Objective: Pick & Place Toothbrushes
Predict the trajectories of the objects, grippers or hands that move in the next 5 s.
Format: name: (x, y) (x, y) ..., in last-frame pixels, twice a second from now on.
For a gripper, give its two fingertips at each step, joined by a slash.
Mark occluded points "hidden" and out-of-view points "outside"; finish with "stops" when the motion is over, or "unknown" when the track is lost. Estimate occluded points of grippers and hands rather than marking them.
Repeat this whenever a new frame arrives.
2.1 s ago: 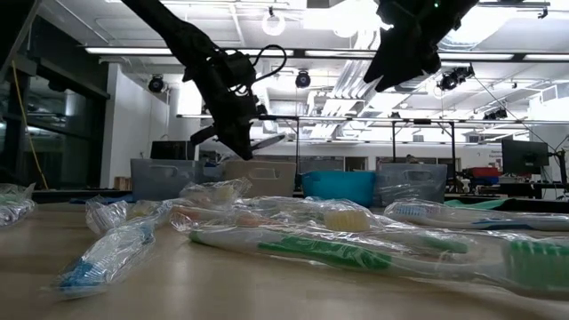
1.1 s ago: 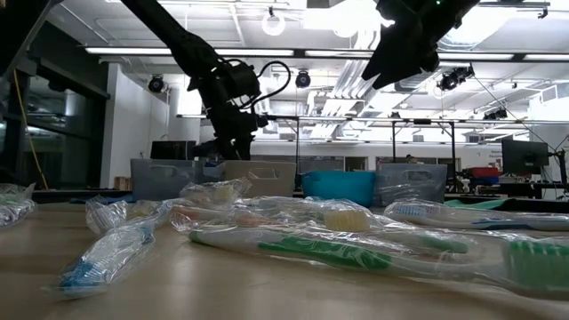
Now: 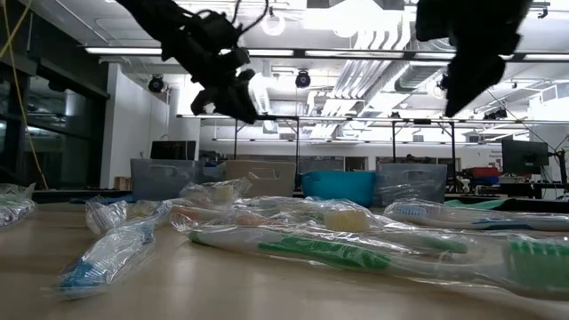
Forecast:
wrapped purple toothbrush: (500, 218) (500, 218) (499, 218) (498, 218) (498, 218) (496, 218) (482, 208) (418, 161) (344, 111) (293, 68) (281, 47)
robot's left gripper: (256, 118)/(252, 122) (261, 117)/(257, 123) (261, 117)/(257, 122) (260, 118)/(256, 123) (259, 119)/(255, 124) (258, 121)/(254, 126) (258, 122)/(253, 127) (259, 120)/(255, 125) (263, 112)/(259, 115) (276, 85)/(274, 85) (285, 51)/(281, 46)
robot's right gripper: (450, 101)/(449, 117) (509, 167)/(506, 172) (523, 224)/(531, 219) (517, 217)/(523, 215) (505, 219)/(512, 214) (506, 227)/(511, 223) (479, 214)/(479, 214) (393, 147)/(393, 147) (321, 98)/(321, 98) (290, 61)/(290, 61) (283, 34)/(283, 34)

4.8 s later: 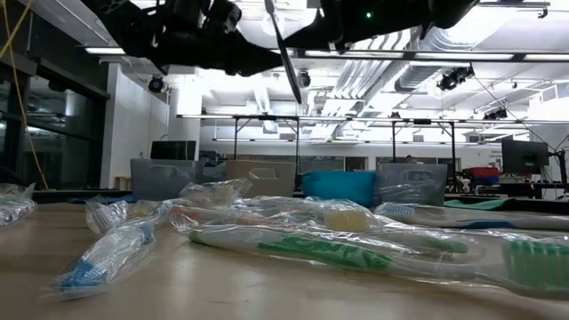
wrapped purple toothbrush: (284, 49) (276, 44) (275, 47) (261, 80) (251, 123) (242, 150) (238, 153) (243, 160) (249, 166) hidden hidden
robot's left gripper: (282, 62)/(278, 58) (287, 46)/(284, 42) (285, 53)/(285, 52) (268, 95)/(268, 95) (257, 132)/(256, 132) (247, 158)/(247, 158) (244, 158)/(243, 158) (244, 159)/(240, 163) (245, 156)/(238, 165) (248, 129)/(243, 138) (245, 116)/(240, 123)
robot's right gripper: (284, 44)/(284, 44) (276, 37)/(277, 37) (276, 40)/(276, 40) (303, 36)/(309, 43) (320, 63)/(326, 71) (320, 61)/(325, 69) (320, 61)/(325, 70) (320, 61)/(325, 70) (324, 67)/(329, 76) (358, 103)/(363, 112) (457, 98)/(455, 118)

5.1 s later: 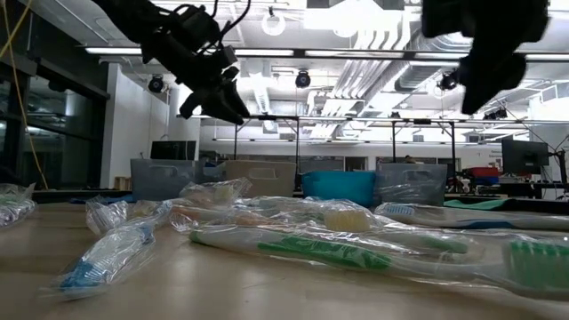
wrapped blue toothbrush: (487, 221) (487, 221) (488, 221) (489, 221) (481, 214) (429, 180) (367, 149) (356, 155) (346, 161) (340, 168) (340, 172)
robot's right gripper: (471, 92)/(468, 113) (517, 164)/(504, 171) (530, 228)/(517, 221) (536, 239)/(527, 233) (533, 235)/(532, 235) (432, 177)/(433, 178) (364, 151)/(365, 151) (339, 119)/(340, 119) (338, 156)/(338, 156) (340, 174)/(341, 174) (342, 175)/(344, 176)

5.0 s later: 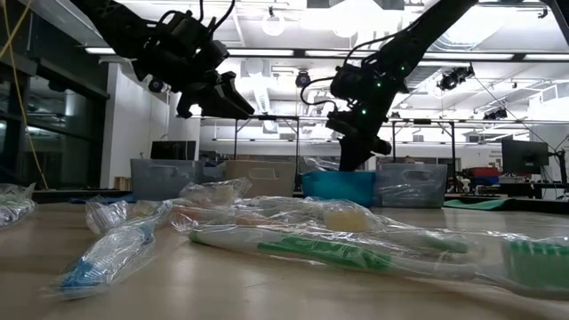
wrapped green toothbrush: (333, 211) (333, 211) (333, 211) (333, 211) (333, 211) (333, 211) (333, 211) (333, 211) (333, 211) (333, 211) (354, 194)
robot's right gripper: (342, 175)/(344, 176) (340, 174)/(344, 175) (316, 151)/(316, 152) (308, 167)/(308, 167) (320, 174)/(320, 174) (334, 144)/(334, 144) (355, 151)/(355, 151) (356, 160)/(341, 157) (343, 174)/(326, 171) (341, 201)/(323, 196) (356, 215)/(341, 212)

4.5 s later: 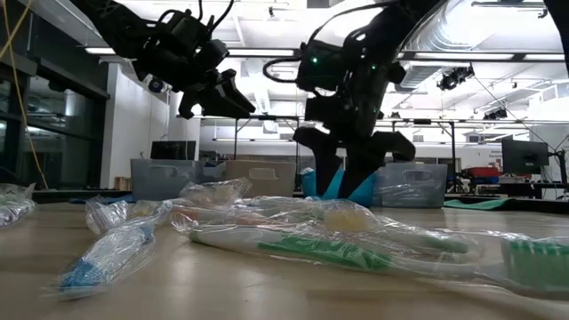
wrapped green toothbrush: (333, 211) (354, 194) (375, 176) (393, 154) (395, 124) (395, 150) (393, 174) (405, 189) (409, 193) stops
robot's right gripper: (341, 201)/(323, 196) (356, 215)/(341, 212) (360, 214)/(359, 214) (374, 145)/(374, 146) (375, 122)/(376, 122) (384, 152)/(385, 152) (386, 174)/(386, 174) (390, 176)/(395, 176) (391, 145)/(402, 146) (375, 118)/(379, 123) (327, 129)/(322, 127)

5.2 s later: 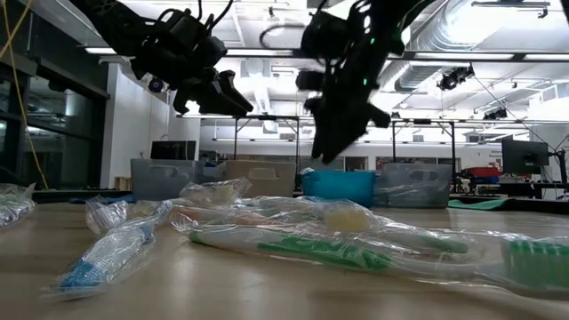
wrapped orange toothbrush: hidden hidden hidden (324, 206) (334, 157) (334, 82) (315, 72) (315, 48) (310, 39) (304, 35) (303, 35)
robot's left gripper: (250, 110)/(244, 114) (250, 110)/(244, 114) (248, 111)/(242, 116) (248, 112)/(242, 116) (248, 112)/(242, 116) (249, 111)/(243, 115) (260, 92)/(252, 96) (293, 61)/(289, 64) (299, 66)/(297, 63) (304, 59)/(302, 55) (304, 55)/(303, 54)
robot's right gripper: (326, 162)/(317, 158) (325, 187)/(312, 181) (329, 212)/(317, 206) (337, 212)/(336, 211) (359, 161)/(358, 161) (332, 81)/(332, 81) (312, 74)/(312, 74) (312, 44)/(313, 44) (310, 37)/(310, 37) (300, 33)/(300, 33) (300, 34)/(300, 34)

